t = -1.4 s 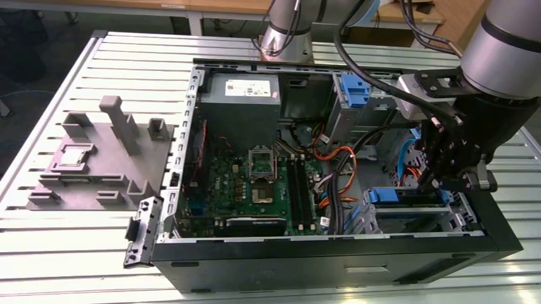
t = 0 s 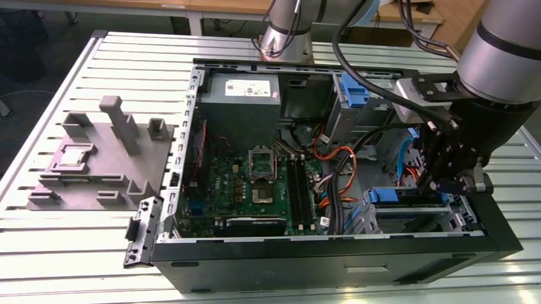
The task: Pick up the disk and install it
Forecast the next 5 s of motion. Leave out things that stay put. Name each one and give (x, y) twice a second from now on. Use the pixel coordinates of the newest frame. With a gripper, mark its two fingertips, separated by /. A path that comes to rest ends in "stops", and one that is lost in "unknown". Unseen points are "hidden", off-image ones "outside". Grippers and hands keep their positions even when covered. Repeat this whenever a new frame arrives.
gripper: (426, 187)/(428, 191) (425, 187)/(427, 191) (425, 187)/(427, 191) (427, 183)/(431, 191) (431, 178)/(435, 187) (433, 180)/(434, 183) stops

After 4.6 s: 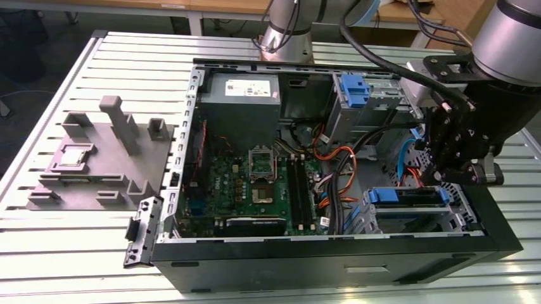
gripper: (431, 181)/(431, 182) (431, 179)/(431, 179) (434, 176)/(434, 176) (436, 172)/(436, 172) (434, 168)/(434, 168) (431, 161)/(431, 162) (428, 156)/(428, 157) (429, 152)/(429, 153) (425, 149)/(425, 149) (424, 143)/(424, 143) (423, 141)/(423, 141)

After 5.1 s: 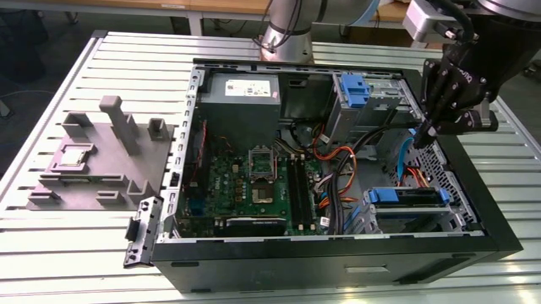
gripper: (423, 141)/(423, 141) (423, 140)/(423, 140) (423, 140)/(423, 140) (422, 138)/(424, 142) (421, 138)/(424, 142) (421, 135)/(425, 143) (420, 135)/(424, 143) (418, 139)/(422, 147) (417, 144)/(420, 150) (418, 147)/(420, 150) (418, 151)/(419, 154)

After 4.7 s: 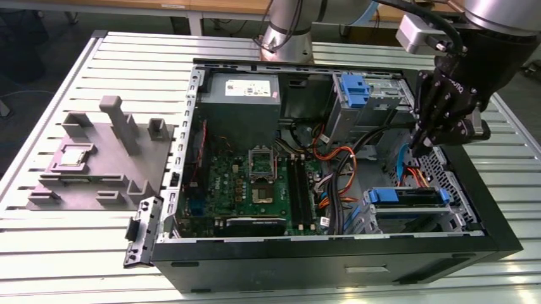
gripper: (418, 148)/(420, 152) (417, 152)/(418, 155) (412, 154)/(413, 158) (411, 159)/(413, 162) (411, 161)/(413, 165) (413, 166)/(414, 170) (413, 170)/(415, 173) (414, 173)/(416, 177) (414, 177)/(416, 181) (414, 181)/(416, 184) (414, 182)/(416, 186)

